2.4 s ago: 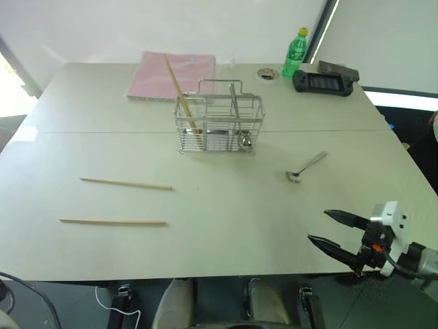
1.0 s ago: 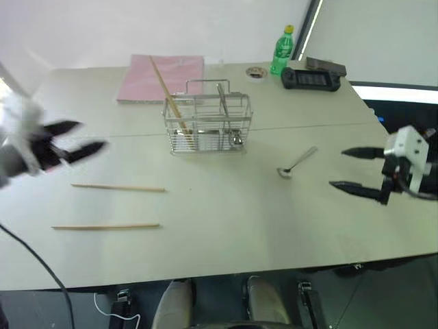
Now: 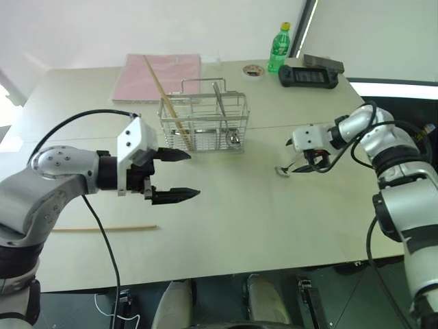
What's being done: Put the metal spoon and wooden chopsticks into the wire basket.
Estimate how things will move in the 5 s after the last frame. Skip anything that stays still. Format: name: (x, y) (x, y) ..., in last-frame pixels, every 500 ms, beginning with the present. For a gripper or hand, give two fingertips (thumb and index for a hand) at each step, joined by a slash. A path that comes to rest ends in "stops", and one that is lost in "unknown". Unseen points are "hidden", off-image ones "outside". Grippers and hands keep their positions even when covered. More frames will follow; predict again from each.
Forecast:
metal spoon: (294, 163) (294, 163) (294, 163) (294, 163) (284, 169) (261, 165) (231, 47) (229, 85) (234, 109) (235, 113) (236, 113)
left gripper: (191, 157)/(201, 192) (191, 153)/(201, 188) (189, 146)/(200, 181) (188, 140)/(199, 175) (187, 133)/(198, 167) (177, 119)/(192, 153) (157, 93)/(174, 126) (154, 89)/(173, 123) (153, 88)/(173, 123) (131, 124)/(144, 156) (135, 147)/(140, 176)
right gripper: (285, 145)/(291, 171) (284, 151)/(289, 173) (284, 156)/(288, 172) (284, 160)/(287, 171) (281, 167)/(282, 171) (261, 164)/(261, 168) (229, 39)/(227, 43) (227, 79)/(225, 83) (238, 86)/(228, 98) (268, 128)/(263, 151) (272, 154)/(269, 177)
human hand: outside outside outside outside outside outside (415, 113)/(411, 114) (409, 117)/(403, 114) (429, 122)/(423, 118) outside outside

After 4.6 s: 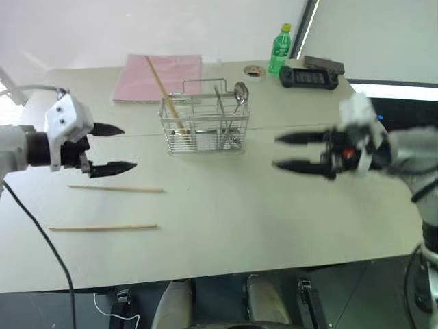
wooden chopstick: (116, 188) (118, 187) (119, 186) (121, 186) (122, 187) (123, 183) (125, 180) (128, 167) (133, 149) (142, 102) (163, 49)
left gripper: (125, 132)/(137, 164) (138, 150)/(141, 179) (150, 168)/(145, 194) (156, 187)/(150, 200) (154, 188)/(152, 194) (156, 176)/(153, 191) (158, 164)/(155, 188) (161, 151)/(158, 167) (162, 129)/(162, 137) (154, 70)/(156, 73) (151, 3)/(155, 3)
right gripper: (274, 139)/(272, 163) (272, 158)/(268, 181) (269, 176)/(265, 199) (268, 185)/(263, 207) (267, 181)/(261, 203) (266, 181)/(259, 203) (265, 182)/(257, 203) (264, 184)/(257, 206) (265, 182)/(257, 204) (264, 181)/(257, 202) (262, 179)/(254, 200)

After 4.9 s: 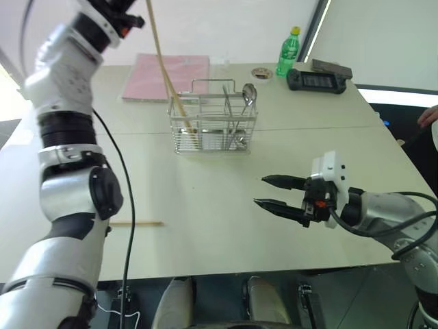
wooden chopstick: (157, 43) (187, 71) (199, 102) (201, 102) (201, 101) (200, 102) (198, 102) (198, 102) (208, 101) stops
wooden chopstick: (108, 224) (108, 224) (108, 224) (108, 224) (108, 224) (109, 222) (109, 220) (142, 126) (170, 58) (182, 49) (193, 70)
left gripper: (142, 0)/(146, 0) (186, 13)/(192, 14) (158, 16)/(186, 19) (160, 139)/(158, 170) (160, 206)/(143, 240) (157, 220)/(145, 242) (154, 225)/(150, 232) (159, 90)/(161, 93) (164, 0)/(169, 0) (178, 0)/(183, 0) (199, 1)/(204, 3)
right gripper: (261, 179)/(253, 200) (264, 178)/(255, 199) (266, 176)/(257, 196) (265, 187)/(258, 208) (267, 196)/(262, 219) (267, 191)/(262, 214) (267, 184)/(260, 207) (268, 185)/(261, 207) (267, 180)/(260, 202) (268, 181)/(259, 202) (268, 178)/(259, 198)
human hand: (422, 127)/(418, 123) (420, 127)/(417, 123) (420, 127)/(416, 123) (422, 127)/(418, 123) (421, 126)/(418, 122) (412, 124)/(409, 120) (401, 121)/(398, 118) (403, 124)/(398, 125) outside outside outside

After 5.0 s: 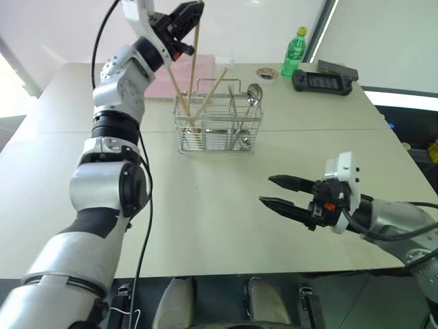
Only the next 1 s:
wooden chopstick: (193, 70) (195, 82) (197, 95)
left gripper: (199, 1)/(204, 3) (169, 56)/(179, 72) (139, 111)/(154, 141)
right gripper: (268, 178)/(259, 198) (272, 168)/(262, 187) (276, 158)/(266, 176)

